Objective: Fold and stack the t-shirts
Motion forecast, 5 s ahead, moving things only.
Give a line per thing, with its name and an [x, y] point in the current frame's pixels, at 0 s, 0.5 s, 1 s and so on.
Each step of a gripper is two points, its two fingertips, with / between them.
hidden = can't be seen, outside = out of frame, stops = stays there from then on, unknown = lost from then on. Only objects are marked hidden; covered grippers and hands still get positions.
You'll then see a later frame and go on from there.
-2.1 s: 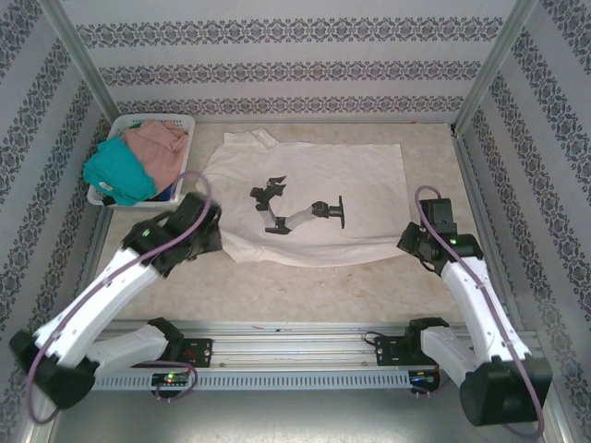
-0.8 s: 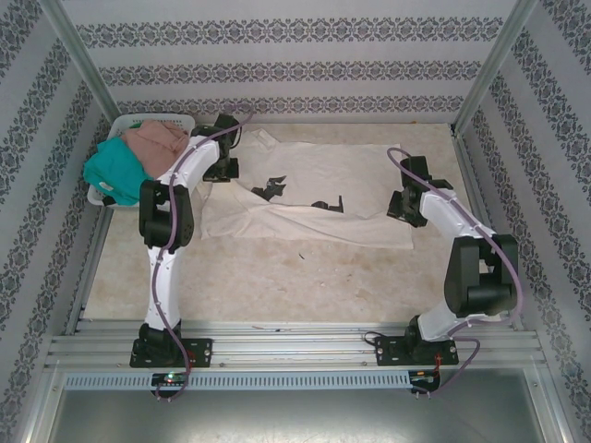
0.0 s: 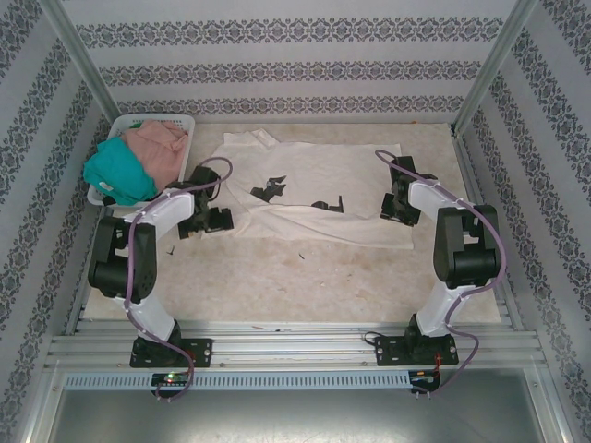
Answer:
robot's left gripper: [193, 233]/[224, 227] [197, 237]/[216, 230] [202, 240]/[209, 237] [189, 226]/[191, 226] [173, 251]/[184, 248] [208, 217]/[223, 212] [244, 210]/[256, 208] [229, 226]/[245, 224] [235, 217]/[248, 214] [228, 223]/[245, 220] [207, 244]/[224, 240]
robot's right gripper: [390, 217]/[403, 221] [387, 220]/[400, 224] [384, 224]/[397, 228] [386, 224]/[398, 228] [374, 222]/[387, 225] [383, 220]/[396, 224] [387, 213]/[400, 217] [385, 216]/[399, 220] [382, 216]/[396, 219] [359, 223]/[373, 225] [374, 238]/[388, 240]

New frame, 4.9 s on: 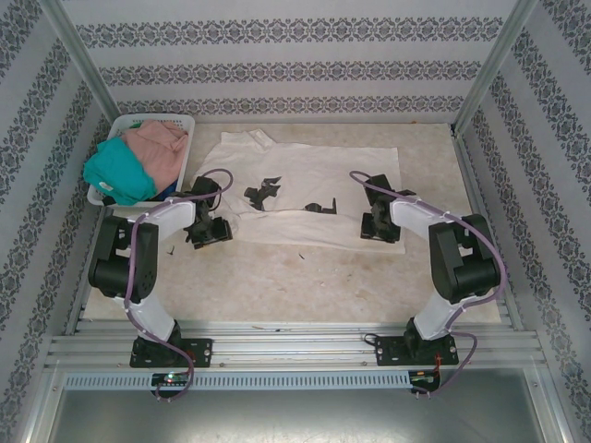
robot's left gripper: [207, 244]/[224, 240] [189, 249]/[204, 244] [198, 231]/[210, 227] [188, 235]/[203, 230] [214, 222]/[229, 219] [232, 220]/[242, 217] [242, 208]/[242, 208] [245, 188]/[260, 188] [218, 139]/[246, 138] [224, 149]/[244, 143] [228, 144]/[243, 136]
robot's right gripper: [369, 235]/[383, 238] [381, 235]/[395, 239] [369, 231]/[383, 233] [378, 236]/[392, 240] [377, 236]/[391, 240] [376, 236]/[390, 240] [375, 236]/[389, 239] [375, 227]/[390, 231] [379, 168]/[395, 172] [379, 142]/[394, 146] [381, 150]/[396, 155]

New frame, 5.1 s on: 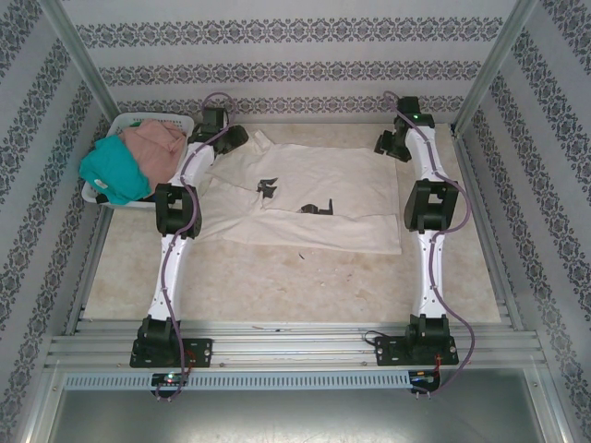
white t-shirt with robot print: [294, 196] [294, 196] [295, 196] [293, 205] [289, 219] [287, 228] stops
robot's left gripper: [231, 143]/[241, 137] [230, 152]/[239, 147] [219, 187]/[235, 182] [210, 225]/[228, 220] [197, 258]/[217, 251] [194, 206]/[224, 195] [212, 158]/[233, 151] [207, 163]/[223, 157] [217, 165]/[218, 164] [217, 152]/[217, 152] [216, 153]/[216, 153]
robot's right gripper: [381, 152]/[396, 158] [382, 169]/[396, 174] [346, 205]/[363, 207] [351, 233]/[369, 235] [355, 264]/[374, 267] [377, 208]/[397, 214] [381, 170]/[399, 176] [374, 169]/[391, 175] [373, 171]/[388, 176] [377, 168]/[391, 172] [380, 173]/[393, 176]

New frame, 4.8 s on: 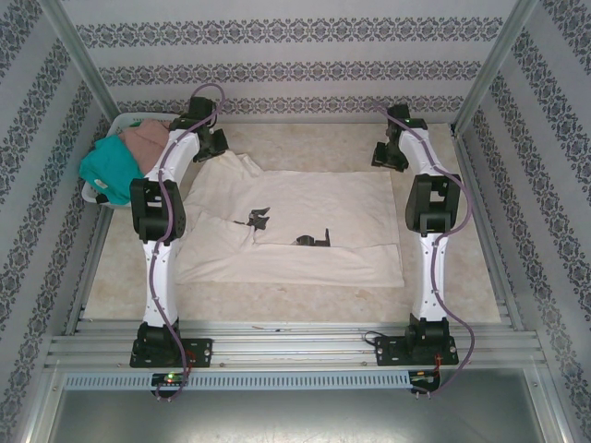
white t-shirt with robot print: [286, 226] [286, 226] [287, 233] [287, 240] [287, 243] stops
robot's left gripper: [216, 152]/[217, 152] [216, 151]/[216, 151] [211, 159]/[211, 159] [198, 205]/[198, 205] [194, 224]/[194, 224] [194, 237]/[195, 237] [192, 245]/[192, 245] [185, 243]/[192, 239] [200, 218]/[212, 212] [223, 205]/[230, 202] [215, 206]/[222, 203]
robot's right gripper: [379, 166]/[393, 169] [385, 173]/[391, 175] [389, 173]/[390, 173] [394, 208]/[395, 208] [394, 223]/[394, 223] [389, 237]/[389, 237] [399, 240]/[400, 240] [389, 226]/[403, 230] [375, 223]/[392, 227] [384, 212]/[399, 217] [376, 196]/[393, 200]

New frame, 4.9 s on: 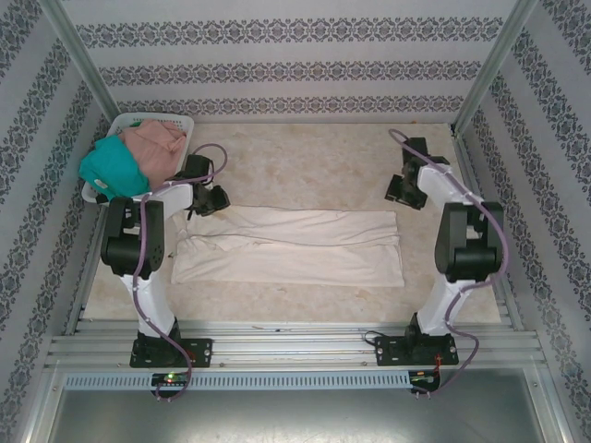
white t-shirt with robot print: [287, 246] [290, 244] [294, 239] stops
robot's left gripper: [217, 207]/[224, 204] [219, 210]/[227, 206] [222, 208]/[229, 205] [218, 227]/[232, 223] [232, 240]/[235, 240] [237, 235]/[242, 234] [214, 249]/[229, 245] [213, 259]/[219, 258] [210, 250]/[210, 250] [205, 239]/[205, 239] [206, 244]/[207, 244]
robot's right gripper: [393, 199]/[409, 204] [361, 219]/[377, 222] [377, 200]/[391, 206] [346, 214]/[366, 216] [341, 232]/[360, 231] [341, 232]/[361, 231] [285, 248]/[302, 241] [250, 253]/[264, 243] [243, 254]/[257, 243] [253, 243]/[254, 241] [251, 244]/[259, 236]

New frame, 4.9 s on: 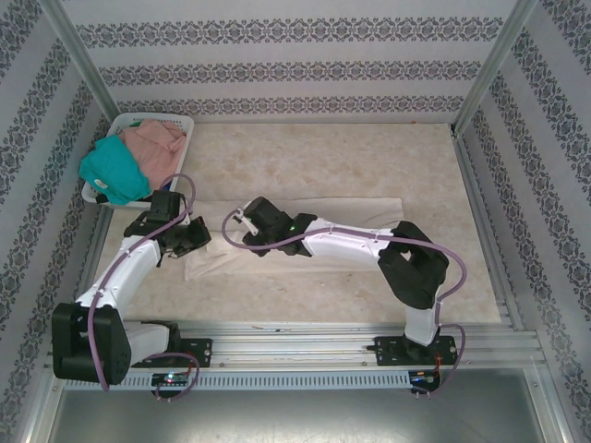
white t-shirt with robot print: [296, 236] [296, 236] [296, 236] [296, 236] [293, 235] [291, 235] [291, 229] [306, 224] [316, 221] stops
robot's left gripper: [207, 238]/[207, 238] [206, 252]/[206, 252] [198, 248]/[204, 244] [216, 223]/[221, 220] [212, 220]/[216, 218] [208, 213]/[216, 209] [228, 209]/[233, 206] [270, 160]/[274, 158] [265, 152]/[275, 149] [258, 193]/[265, 190] [278, 166]/[284, 163]
robot's right gripper: [249, 240]/[255, 234] [257, 250]/[269, 239] [259, 228]/[274, 221] [293, 220]/[311, 217] [367, 216]/[385, 221] [359, 207]/[379, 210] [342, 215]/[361, 216] [338, 253]/[357, 255] [337, 226]/[356, 227] [331, 240]/[349, 240] [299, 263]/[317, 261]

